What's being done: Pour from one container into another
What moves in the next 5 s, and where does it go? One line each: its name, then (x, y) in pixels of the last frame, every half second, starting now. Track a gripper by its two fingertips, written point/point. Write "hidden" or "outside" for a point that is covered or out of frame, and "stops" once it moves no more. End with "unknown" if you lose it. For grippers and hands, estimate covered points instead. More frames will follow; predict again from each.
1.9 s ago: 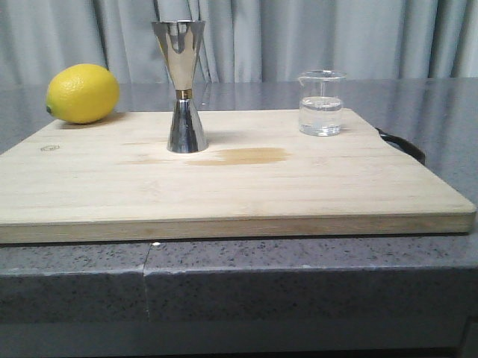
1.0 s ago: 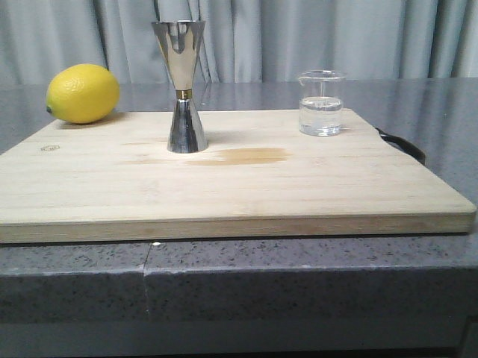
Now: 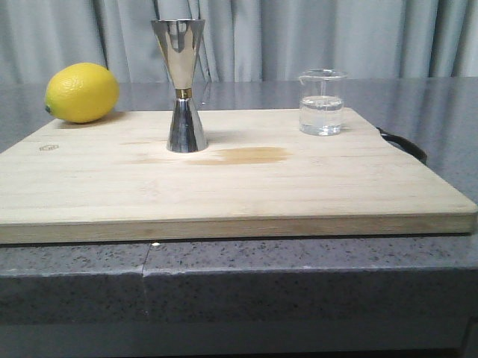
steel double-cone jigger: (183, 87) (183, 87) (183, 87) (183, 87) (183, 87) (185, 73) (186, 41) (173, 14) (168, 3) (167, 6) (165, 9)
robot's left gripper: outside outside (83, 93)/(96, 90) (153, 91)/(190, 89) (181, 93)/(218, 95) (195, 95)/(205, 96) (196, 18)/(207, 18) outside outside (180, 1)/(190, 0) (179, 2)/(190, 2)
robot's right gripper: outside outside outside outside outside outside (415, 46)/(462, 46) (345, 88)/(387, 80) (327, 93)/(368, 85) (316, 98)/(355, 90) (316, 103)/(350, 96)

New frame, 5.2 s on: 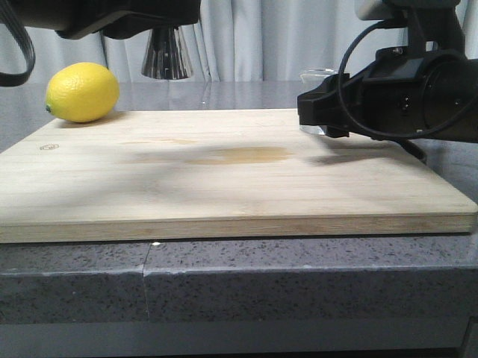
steel double-cone jigger: (165, 10) (162, 19) (170, 27) (200, 35) (213, 38) (212, 40) (210, 40) (204, 39) stops
small clear glass beaker: (322, 103) (319, 67) (317, 0) hidden hidden hidden hidden hidden hidden hidden hidden
robot's left gripper: (179, 4)/(189, 3) (176, 17)/(186, 17) (185, 30)/(196, 29) (222, 29)/(233, 28) (232, 29)/(244, 27) (231, 31)/(243, 30) (225, 33)/(237, 32) stops
robot's right gripper: (316, 102)/(346, 95) (311, 70)/(342, 62) outside outside outside outside outside outside outside outside outside

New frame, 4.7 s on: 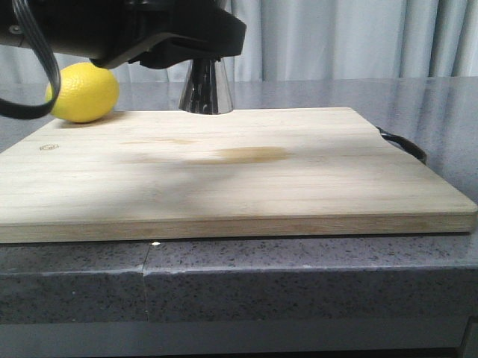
steel double-cone jigger: (204, 39) (204, 39) (204, 39) (204, 40) (204, 40) (203, 42) (203, 42) (203, 42) (181, 38) (167, 46) (167, 62)
small clear glass beaker: hidden hidden hidden (308, 9) (291, 50) (277, 90) (273, 99) stops
robot's left gripper: (222, 33)/(233, 32) (222, 33)/(233, 32) (222, 33)/(233, 32) (222, 34)/(234, 33) (222, 35)/(233, 34) (222, 36)/(233, 35) (221, 37)/(233, 36) (221, 37)/(233, 36) (216, 37)/(227, 36) (149, 20)/(159, 20) (175, 68)/(183, 68)
robot's right gripper: outside outside outside outside (280, 59)/(302, 50) (270, 96)/(291, 87) (267, 100)/(288, 92) (261, 101)/(293, 90) (248, 22)/(283, 17) outside outside

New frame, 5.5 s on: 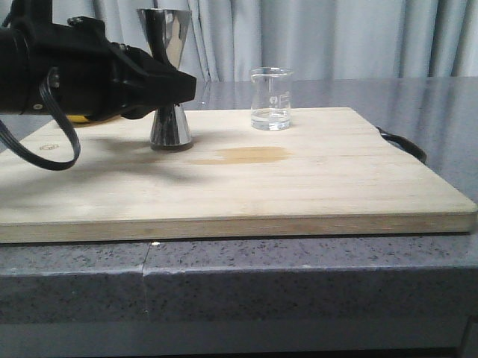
steel double-cone jigger: (167, 78) (171, 83) (173, 86) stops
robot's left gripper: (180, 88)/(189, 88) (187, 95)/(195, 95) (183, 95)/(198, 95) (177, 96)/(204, 97) (158, 91)/(193, 92) (76, 69)/(114, 71) outside stops

